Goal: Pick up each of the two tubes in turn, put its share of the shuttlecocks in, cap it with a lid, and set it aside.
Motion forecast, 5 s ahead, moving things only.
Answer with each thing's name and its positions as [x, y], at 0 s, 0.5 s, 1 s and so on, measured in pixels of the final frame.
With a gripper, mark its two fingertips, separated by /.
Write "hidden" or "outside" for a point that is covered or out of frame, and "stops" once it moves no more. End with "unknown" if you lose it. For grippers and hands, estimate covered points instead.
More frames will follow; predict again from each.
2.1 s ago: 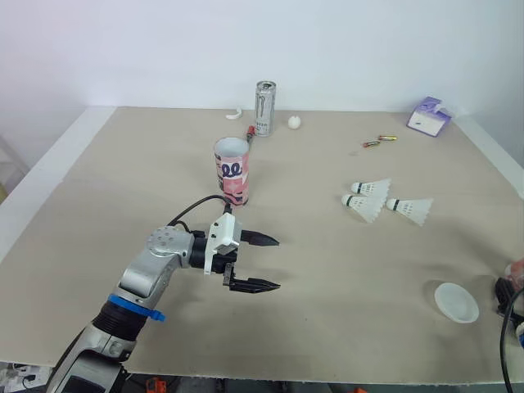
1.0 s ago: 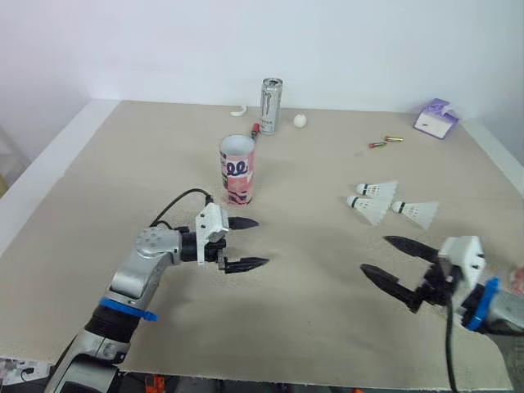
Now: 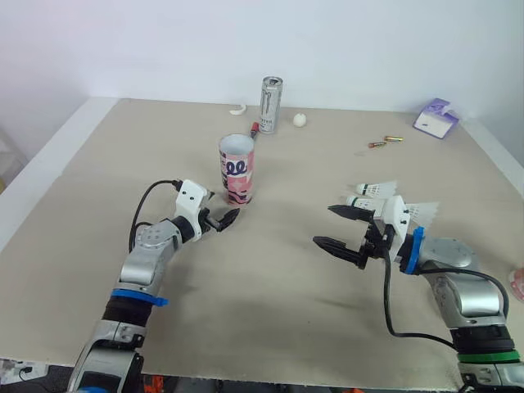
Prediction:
pink shuttlecock tube: [237, 170] [237, 170] [237, 169] [241, 167] [246, 173] [259, 200] [273, 227] [281, 240] [285, 239] stops
left gripper: [215, 192]/[241, 208] [221, 187]/[243, 203] [232, 180]/[252, 197] [238, 179]/[256, 194] [241, 184]/[257, 201] [253, 207]/[258, 230] [264, 231]/[259, 259] [270, 241]/[259, 272] [273, 240]/[258, 270] stops
right gripper: [327, 208]/[313, 238] [328, 208]/[313, 239] [329, 208]/[314, 239] [330, 209]/[314, 239] [330, 210]/[314, 241] [329, 217]/[313, 250] [327, 223]/[312, 259] [358, 217]/[336, 241] [379, 209]/[351, 219] [372, 203]/[350, 208] [364, 202]/[352, 206]

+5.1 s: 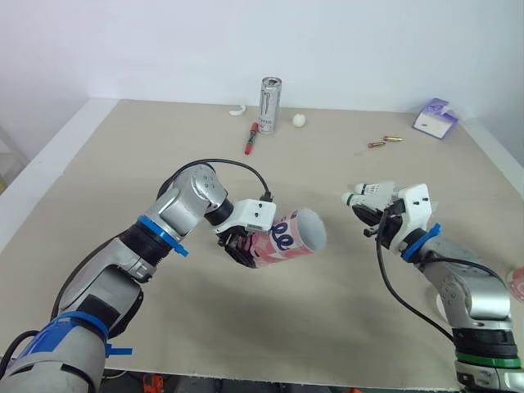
white shuttlecock: [364, 201] [345, 214] [328, 223] hidden hidden hidden hidden hidden hidden hidden hidden
white shuttlecock: [414, 210] [414, 210] [414, 210] [414, 210] [414, 210] [414, 210] [416, 208] [418, 207] [375, 205] [335, 207] [318, 217]
right gripper: [363, 202]/[352, 206] [343, 218]/[336, 225] [338, 226]/[330, 236] [393, 207]/[368, 219] [440, 205]/[405, 211] [433, 211]/[402, 214] [423, 209]/[405, 212] [417, 209]/[407, 212] [379, 211]/[372, 217] [361, 207]/[352, 216] [387, 195]/[368, 204]

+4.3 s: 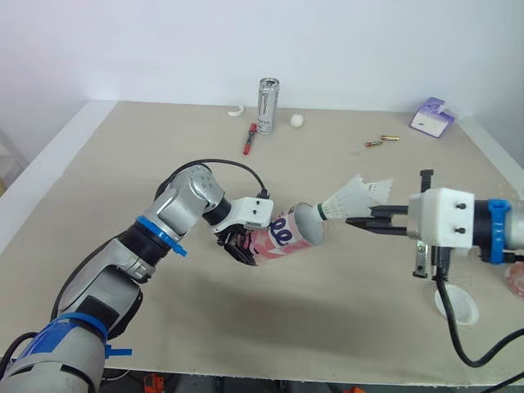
white shuttlecock: [342, 203] [325, 213] [307, 223] [296, 228] [294, 228] [294, 228] [294, 228] [293, 227] hidden hidden hidden
white shuttlecock: [374, 190] [374, 190] [374, 190] [373, 190] [371, 189] [371, 187] [369, 180] [350, 174] [326, 198] [303, 221] [297, 226]
right gripper: [350, 212]/[346, 220] [376, 200]/[361, 209] [402, 188]/[377, 197] [410, 183]/[381, 190] [387, 187]/[365, 190] [366, 187]/[353, 188] [363, 181]/[354, 185] [343, 177]/[336, 188] [337, 179]/[330, 210] [332, 182]/[323, 232] [321, 194]/[315, 225]

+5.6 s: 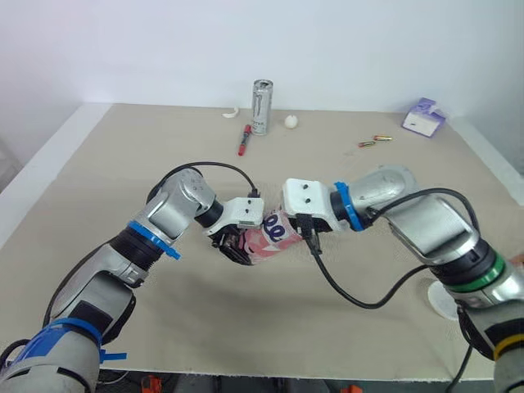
pink shuttlecock tube: [277, 233] [272, 233] [279, 233] [279, 231] [291, 236] [297, 251] stops
white shuttlecock: hidden hidden [292, 225] [288, 218] [293, 222] [300, 240] stops
white round plastic lid: [457, 304] [457, 304] [457, 304] [457, 304] [457, 304] [457, 304] [457, 304] [457, 304] [454, 305] [430, 276] [365, 232]
left gripper: [267, 235]/[252, 265] [263, 235]/[248, 264] [269, 235]/[257, 266] [272, 231]/[269, 267] [295, 238]/[299, 276] [298, 249]/[299, 289] [297, 251]/[297, 292] stops
right gripper: [276, 228]/[276, 233] [267, 228]/[267, 233] [299, 206]/[299, 212] [344, 196]/[344, 200] [376, 217]/[375, 221] [413, 246]/[409, 253] [456, 261]/[440, 287] [462, 272]/[450, 294] [456, 284]/[450, 295] [431, 257]/[429, 261] [366, 206]/[366, 211]

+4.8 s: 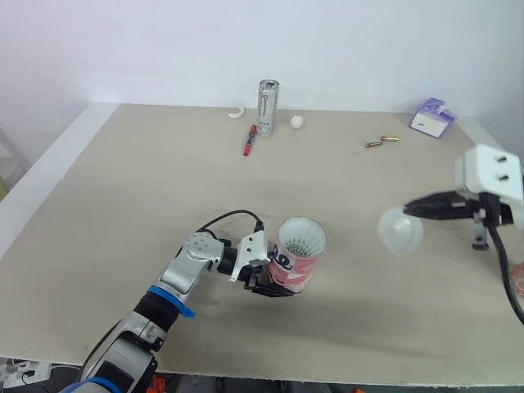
white round plastic lid: [400, 230] [313, 234] [299, 233] [304, 232] [308, 231] [308, 233] [305, 235] [305, 234] [303, 232] stops
right gripper: [404, 206]/[403, 211] [308, 205]/[309, 211] [290, 208]/[292, 214] [296, 206]/[298, 212] [301, 204]/[304, 210] [304, 207]/[306, 214] [302, 213]/[304, 220] [300, 211]/[303, 220] [300, 207]/[301, 214] [298, 208]/[298, 214] [290, 227]/[291, 233]

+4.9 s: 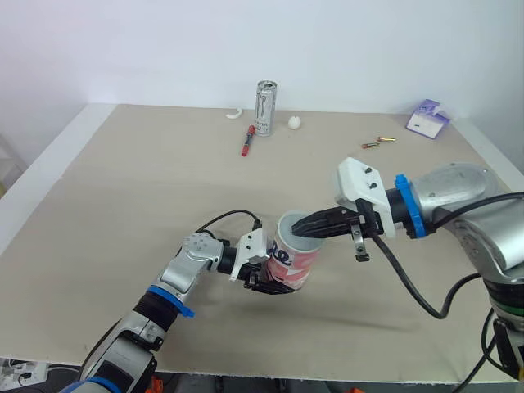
pink shuttlecock tube: [295, 251] [292, 251] [296, 251] [296, 248] [293, 250] [293, 250] [290, 249] [286, 248] [353, 242] [437, 234] [490, 230]
white round plastic lid: [300, 231] [296, 231] [300, 232] [303, 228] [299, 232] [299, 232] [294, 231] [288, 229] [363, 222] [457, 212] [516, 208]
left gripper: [295, 250]/[295, 291] [292, 249]/[292, 289] [295, 249]/[295, 289] [295, 247]/[293, 294] [286, 248]/[284, 290] [265, 248]/[264, 287] [263, 250]/[262, 289] [260, 251]/[259, 291] [264, 250]/[264, 290] [269, 248]/[270, 289] [275, 242]/[278, 282]
right gripper: [292, 227]/[292, 233] [286, 226]/[287, 232] [350, 170]/[349, 175] [342, 257]/[333, 280] [318, 258]/[308, 293] [296, 254]/[285, 289] [286, 252]/[274, 286] [276, 250]/[264, 283] [341, 244]/[320, 267] [425, 236]/[393, 248] [477, 233]/[440, 238]

